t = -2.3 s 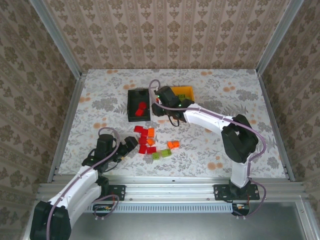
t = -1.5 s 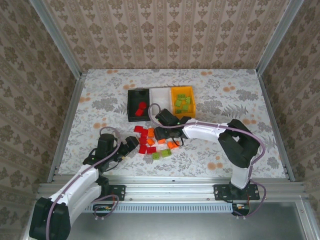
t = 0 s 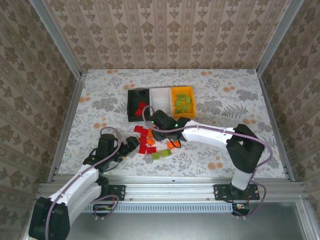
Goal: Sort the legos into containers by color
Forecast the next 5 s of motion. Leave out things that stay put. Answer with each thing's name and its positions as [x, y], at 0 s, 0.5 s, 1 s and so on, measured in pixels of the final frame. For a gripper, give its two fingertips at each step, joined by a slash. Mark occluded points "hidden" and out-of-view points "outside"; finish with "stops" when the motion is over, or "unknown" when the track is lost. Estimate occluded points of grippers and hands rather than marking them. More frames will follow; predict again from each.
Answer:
orange sloped lego brick: [157, 127] hidden hidden hidden [162, 106] [163, 108] stops
long orange lego brick: hidden [166, 130] [166, 130] hidden hidden hidden hidden hidden hidden hidden [163, 104]
robot's right gripper: [156, 133]/[161, 131] [156, 102]/[160, 101] [154, 103]/[162, 100] [157, 129]/[171, 125] [161, 131]/[172, 129] [160, 124]/[170, 122] [157, 102]/[167, 99] [156, 99]/[169, 95] [163, 132]/[177, 126] [167, 146]/[179, 141] [171, 137]/[179, 135]

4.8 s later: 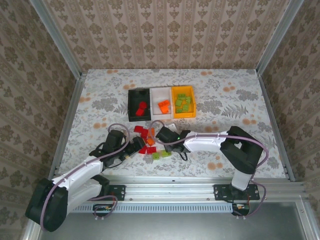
robot's left gripper: [131, 151]/[143, 144] [131, 151]/[144, 144] [132, 151]/[144, 143] [132, 151]/[144, 143] [131, 151]/[144, 143] [130, 148]/[142, 140] [128, 148]/[140, 140] [134, 149]/[146, 147] [136, 150]/[145, 149] [135, 149]/[144, 148] [138, 147]/[142, 147]
robot's right gripper: [169, 144]/[178, 140] [172, 132]/[184, 128] [170, 127]/[181, 123] [168, 128]/[178, 126] [168, 123]/[173, 122] [159, 96]/[164, 95] [157, 98]/[167, 95] [162, 101]/[173, 98] [172, 118]/[184, 115] [173, 118]/[184, 116] [176, 121]/[187, 119]

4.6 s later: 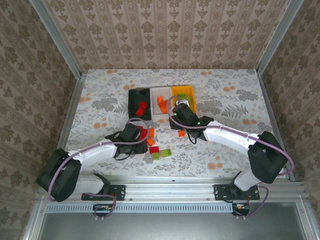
robot's left gripper: [135, 149]/[144, 148] [138, 145]/[142, 145] [138, 101]/[143, 101] [137, 101]/[143, 100] [133, 109]/[146, 108] [146, 142]/[161, 142] [149, 148]/[160, 147] [151, 148]/[156, 148] [152, 129]/[158, 130] [136, 105]/[141, 105] [136, 103]/[145, 102]
robot's right gripper: [173, 119]/[185, 117] [176, 122]/[187, 120] [180, 127]/[191, 125] [182, 126]/[193, 124] [182, 125]/[194, 123] [184, 126]/[197, 124] stops

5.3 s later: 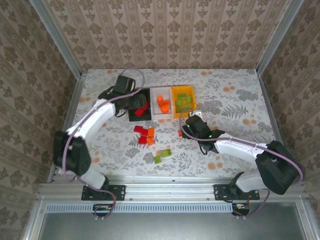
small orange lego brick: [182, 133] hidden hidden hidden hidden hidden [166, 101] stops
robot's left gripper: [130, 103]/[142, 102] [116, 138]/[132, 133] [117, 141]/[132, 136] [119, 145]/[134, 140] [120, 147]/[134, 141] [119, 148]/[133, 142] [120, 147]/[134, 140] [125, 146]/[137, 139] stops
robot's right gripper: [185, 128]/[198, 126] [176, 133]/[188, 130] [178, 132]/[184, 131] [165, 112]/[170, 110] [158, 99]/[164, 97] [157, 102]/[167, 98] [155, 127]/[164, 123] [149, 142]/[157, 138] [149, 144]/[156, 140] [151, 139]/[157, 137] [155, 134]/[160, 132]

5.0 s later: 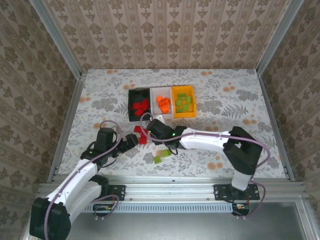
rectangular orange lego brick: hidden hidden hidden [151, 131] hidden hidden hidden hidden hidden hidden [163, 100]
robot's right gripper: [155, 134]/[160, 132] [162, 98]/[167, 97] [159, 99]/[168, 97] [145, 123]/[155, 118] [150, 130]/[158, 126] [152, 130]/[158, 128] [159, 133]/[166, 130] [160, 133]/[167, 130] [158, 118]/[163, 116] [157, 100]/[164, 98] [160, 114]/[171, 109]

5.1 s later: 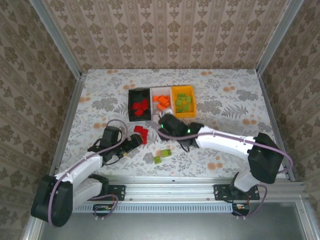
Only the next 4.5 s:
rectangular green lego brick: [166, 152] hidden hidden hidden hidden hidden [185, 101] stops
robot's left gripper: [129, 149]/[141, 141] [130, 149]/[142, 141] [129, 147]/[142, 139] [129, 147]/[141, 139] [131, 145]/[143, 138] [138, 135]/[149, 129] [118, 135]/[130, 127] [119, 145]/[130, 135] stops
robot's right gripper: [162, 130]/[173, 125] [171, 159]/[180, 155] [166, 149]/[176, 144] [167, 142]/[173, 140] [178, 98]/[184, 97] [178, 97]/[187, 95] [150, 149]/[164, 142] [152, 159]/[161, 155] [152, 157]/[161, 154] [158, 146]/[163, 145]

